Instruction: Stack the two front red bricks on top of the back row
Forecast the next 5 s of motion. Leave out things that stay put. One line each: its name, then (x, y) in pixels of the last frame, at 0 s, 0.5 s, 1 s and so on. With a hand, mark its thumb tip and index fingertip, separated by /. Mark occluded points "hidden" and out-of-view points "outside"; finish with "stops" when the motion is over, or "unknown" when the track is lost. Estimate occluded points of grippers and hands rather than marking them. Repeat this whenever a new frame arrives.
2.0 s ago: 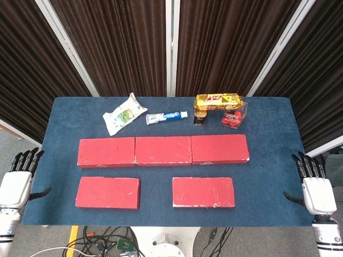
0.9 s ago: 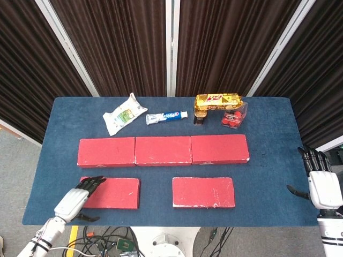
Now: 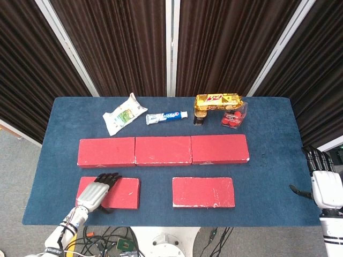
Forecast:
red brick: (108, 193) (108, 193) (107, 192) (107, 191) (109, 191) (117, 167) (128, 152) (131, 148) stops
left robot hand: (111, 211)/(122, 177) (108, 210)/(118, 176) (108, 210)/(118, 176) (107, 208)/(118, 174) (110, 208)/(120, 173) (116, 184)/(126, 148) (130, 168)/(137, 136) (133, 163)/(139, 132) stops
right robot hand: (290, 186)/(302, 148) (290, 186)/(302, 148) (292, 185)/(305, 149) (292, 185)/(305, 148) (293, 185)/(307, 148) (296, 183)/(312, 145) stops

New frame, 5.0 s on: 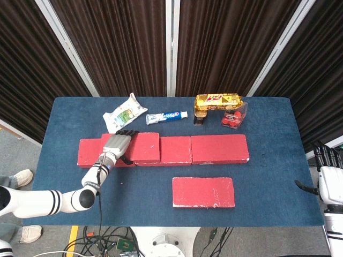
red brick: (203, 192) (203, 192) (203, 192) (203, 192) (203, 192) (203, 192) (203, 192) (203, 192) (203, 191) (203, 189) (203, 184)
left robot hand: (132, 162)/(138, 132) (132, 163)/(138, 132) (134, 163)/(140, 133) (135, 163)/(140, 132) (133, 164)/(139, 132) (104, 174)/(108, 137) (59, 195)/(54, 156) (56, 203)/(52, 164) (52, 204)/(48, 164) stops
right robot hand: (295, 181)/(311, 143) (295, 181)/(311, 144) (295, 182)/(311, 144) (296, 182)/(312, 144) (296, 182)/(312, 144) (273, 190)/(277, 152) (227, 206)/(214, 171) (212, 211)/(196, 178) (205, 208)/(191, 175) (204, 206)/(191, 172) (205, 202)/(192, 167)

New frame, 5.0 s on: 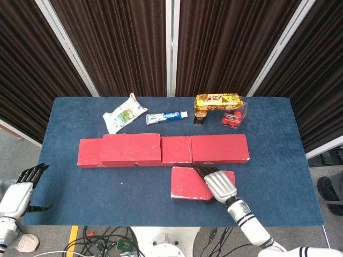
red brick: (203, 184) (206, 156) (197, 145) (195, 145) (193, 146) (191, 147) (192, 147) (191, 147) stops
right robot hand: (205, 202)/(192, 167) (209, 173)/(192, 139) (200, 161)/(184, 129) (198, 161)/(182, 129) (196, 161)/(181, 130) (195, 163)/(178, 132) stops

